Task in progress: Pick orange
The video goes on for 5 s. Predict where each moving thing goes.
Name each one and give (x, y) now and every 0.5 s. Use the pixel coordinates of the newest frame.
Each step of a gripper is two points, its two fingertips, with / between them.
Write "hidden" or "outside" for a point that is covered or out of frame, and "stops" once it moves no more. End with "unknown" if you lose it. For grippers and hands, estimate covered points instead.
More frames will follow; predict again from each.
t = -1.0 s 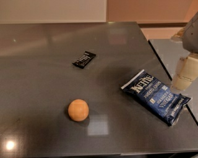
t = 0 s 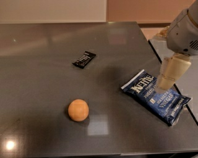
orange: (78, 110) (78, 110) (78, 110) (78, 110) (78, 110) (78, 110) (78, 110) (78, 110) (78, 110) (79, 106) (82, 96)
robot gripper: (158, 92)/(153, 38) (141, 98)/(131, 45) (125, 107)/(109, 56) (115, 115)/(98, 62) (106, 120)/(89, 69) (100, 124)/(83, 73) (96, 129)/(77, 78) (89, 130)/(74, 86) (80, 123)/(72, 99) (79, 118)/(73, 96) (82, 107)/(76, 86)

